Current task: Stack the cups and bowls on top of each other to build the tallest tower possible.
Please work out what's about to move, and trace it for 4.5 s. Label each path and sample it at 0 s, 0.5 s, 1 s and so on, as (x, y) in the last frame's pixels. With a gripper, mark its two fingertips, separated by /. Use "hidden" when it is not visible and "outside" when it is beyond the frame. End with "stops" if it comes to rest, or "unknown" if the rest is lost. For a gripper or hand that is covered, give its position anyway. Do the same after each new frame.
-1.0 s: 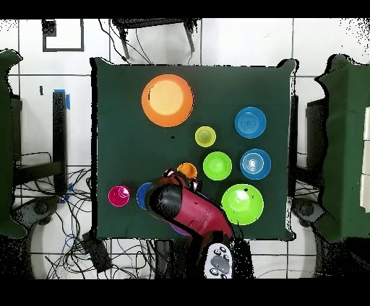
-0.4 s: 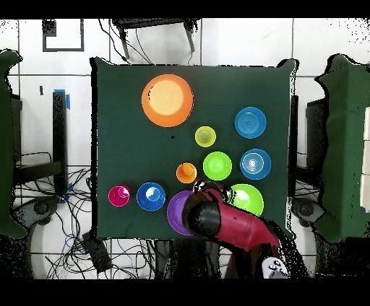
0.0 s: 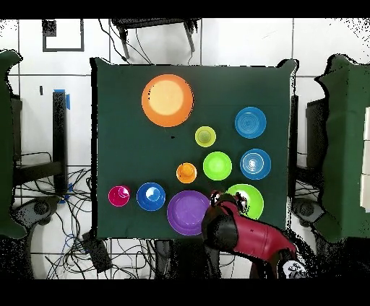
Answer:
large green bowl: (243, 204) (243, 204) (243, 204) (243, 205) (245, 205) (250, 206) (254, 201) (250, 196) (240, 188) (236, 176)
gripper: (225, 189)/(237, 191) (220, 194)/(231, 196) (215, 195)/(225, 196) (221, 193)/(232, 193) (225, 194)/(236, 194) (228, 199)/(234, 199) (235, 198)/(235, 198) (229, 195)/(229, 195) (217, 187)/(217, 187) (213, 174)/(213, 174)

